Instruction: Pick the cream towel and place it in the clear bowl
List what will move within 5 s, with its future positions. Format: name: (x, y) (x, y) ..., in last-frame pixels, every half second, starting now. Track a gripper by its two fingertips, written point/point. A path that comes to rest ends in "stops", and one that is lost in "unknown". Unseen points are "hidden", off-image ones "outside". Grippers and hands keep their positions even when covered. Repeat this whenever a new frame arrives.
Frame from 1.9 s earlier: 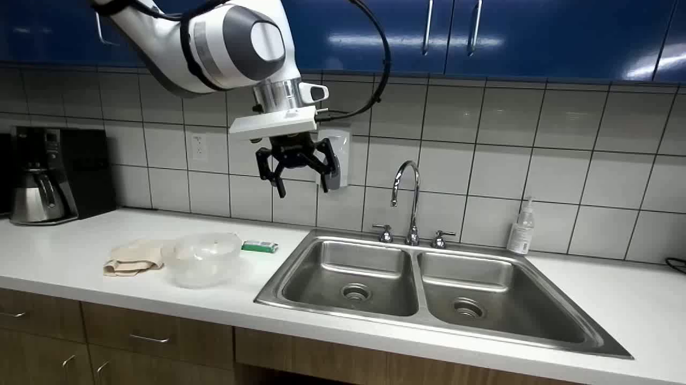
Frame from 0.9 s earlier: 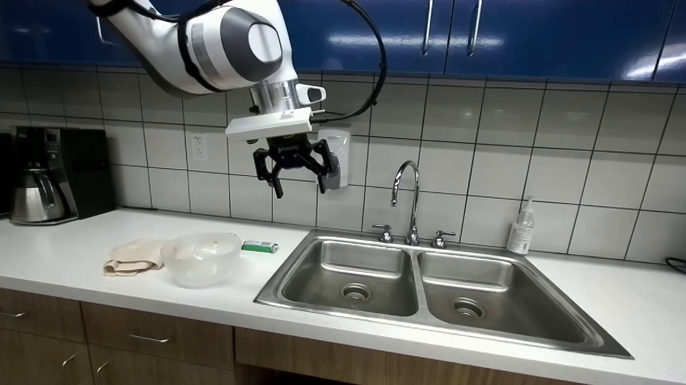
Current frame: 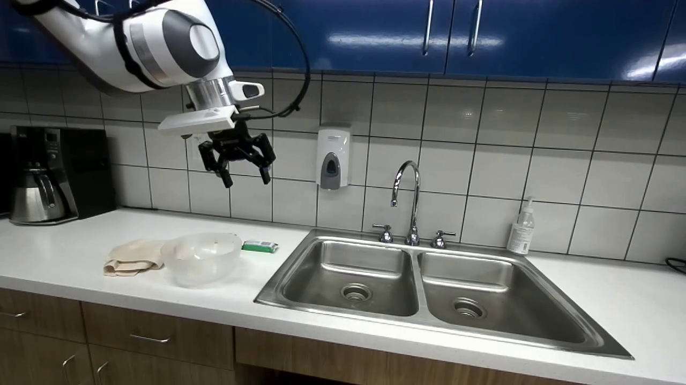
gripper: (266, 182)/(230, 187) (233, 182)/(198, 186) (208, 182)/(175, 187) (188, 182)/(155, 186) (170, 189)/(136, 193) (162, 203)/(127, 208) (166, 220)/(132, 224) (166, 232)/(133, 237) (166, 240)/(134, 245) (168, 249)/(136, 255) (165, 253)/(135, 258)

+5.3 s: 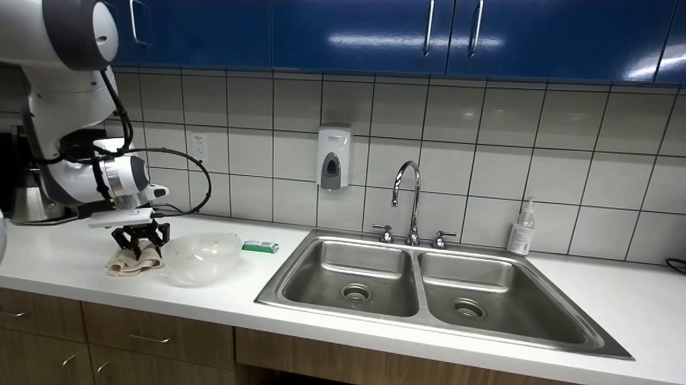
cream towel: (138, 257) (140, 257) (146, 245) (153, 233) (160, 222) (168, 213) (177, 207) (189, 217) (200, 227) (202, 234) (201, 248)
gripper: (161, 256)/(140, 259) (152, 258)/(149, 259) (152, 247)/(148, 247) (150, 227)/(146, 228) (146, 208)/(143, 208) (154, 197)/(151, 198) (168, 196)/(165, 197) (183, 204)/(180, 204) (192, 213)/(188, 213) (196, 222)/(193, 222) (204, 222)/(184, 224)

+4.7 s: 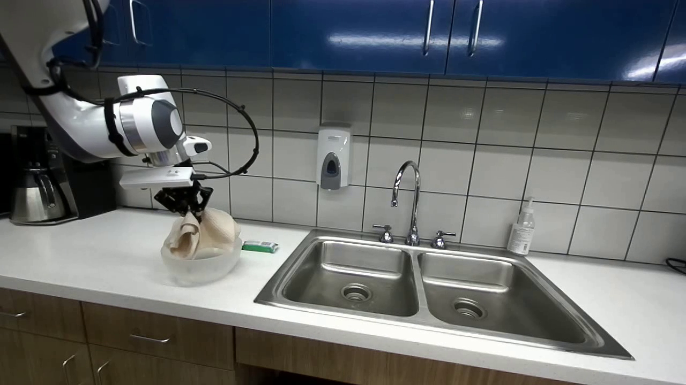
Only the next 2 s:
cream towel: (203, 236) (200, 253) stops
gripper: (198, 223)/(191, 224) (207, 221)/(181, 224) (210, 219)/(175, 222) (205, 216)/(168, 219) (197, 205)/(158, 208)

